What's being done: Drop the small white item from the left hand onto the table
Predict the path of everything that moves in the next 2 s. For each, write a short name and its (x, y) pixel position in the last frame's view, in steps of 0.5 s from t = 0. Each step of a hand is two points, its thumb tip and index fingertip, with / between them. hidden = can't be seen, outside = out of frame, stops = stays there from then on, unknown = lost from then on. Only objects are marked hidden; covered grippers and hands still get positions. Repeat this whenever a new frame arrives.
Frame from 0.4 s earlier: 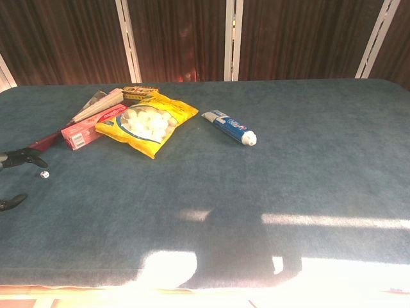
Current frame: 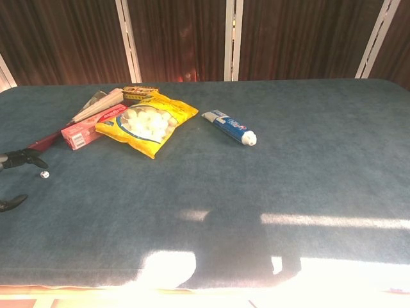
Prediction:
left robot hand: (27, 196)/(47, 167) (26, 198)/(47, 171) (26, 202)/(46, 175) (18, 211)/(40, 181) outside

